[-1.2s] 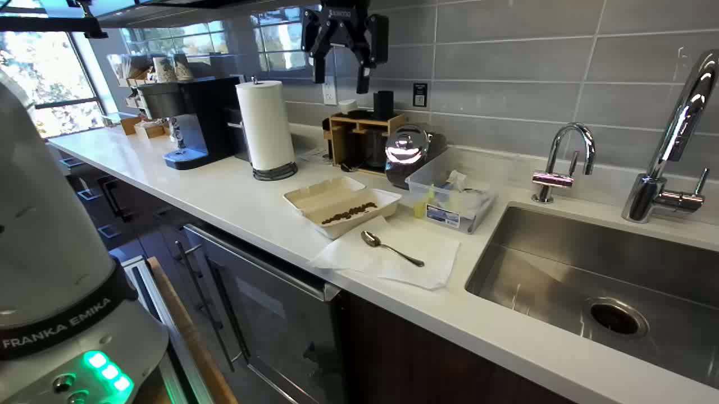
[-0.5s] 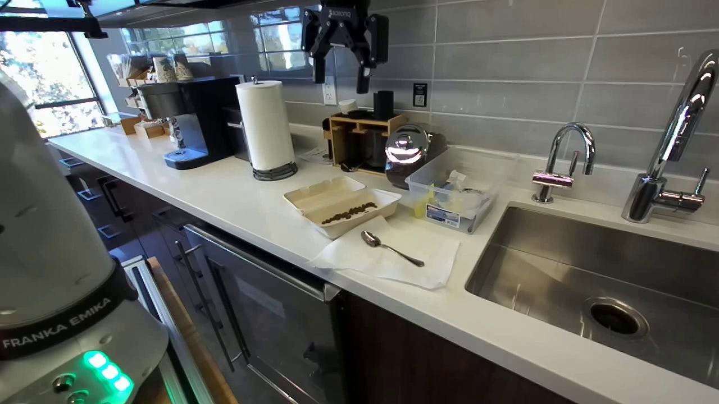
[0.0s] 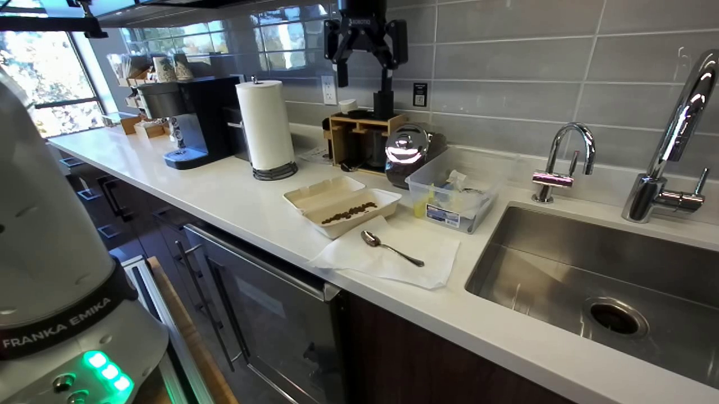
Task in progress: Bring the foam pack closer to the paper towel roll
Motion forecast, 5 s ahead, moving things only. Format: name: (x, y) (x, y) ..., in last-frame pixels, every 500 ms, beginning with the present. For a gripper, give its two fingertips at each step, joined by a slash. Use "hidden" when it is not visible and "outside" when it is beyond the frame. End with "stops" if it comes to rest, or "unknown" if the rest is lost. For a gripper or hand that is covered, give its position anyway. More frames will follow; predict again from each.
open foam takeout pack: (342, 205) (342, 205) (342, 205) (342, 205) (342, 205) (342, 205) (337, 204) (332, 202) (324, 197) (316, 192) (310, 188)
white paper napkin: (389, 254) (389, 254) (389, 254) (389, 254) (389, 254) (389, 254) (384, 250) (378, 247) (365, 242) (352, 238) (344, 236)
metal spoon: (390, 248) (390, 248) (390, 248) (390, 248) (390, 248) (390, 248) (385, 246) (380, 243) (368, 239) (356, 235) (349, 232)
gripper: (386, 93)/(345, 88) (382, 132)/(348, 121) (396, 163)/(367, 150) (392, 180)/(366, 165) (391, 189)/(366, 174) (391, 209)/(369, 193) (377, 217)/(360, 196) (356, 216)/(344, 193) (326, 207)/(318, 182) (307, 203)/(299, 178) (281, 201)/(272, 176)

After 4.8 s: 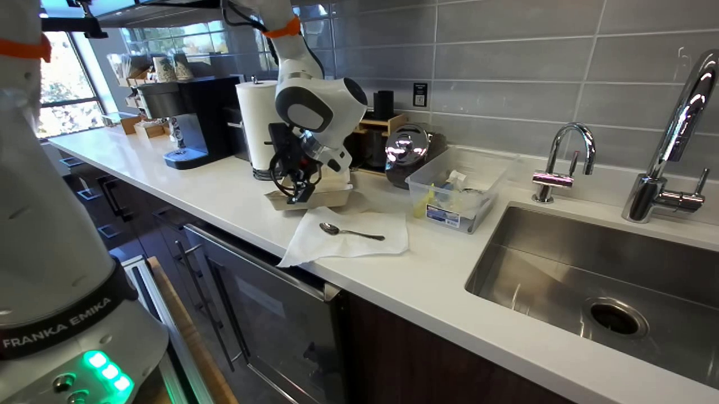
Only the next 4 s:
gripper: (291, 203)/(283, 177) (273, 200)/(262, 175) (267, 198)/(250, 175) (267, 195)/(245, 175) (296, 195)/(274, 176) (343, 182)/(319, 168) (339, 189)/(315, 176) (329, 193)/(305, 180) (318, 192)/(295, 179)

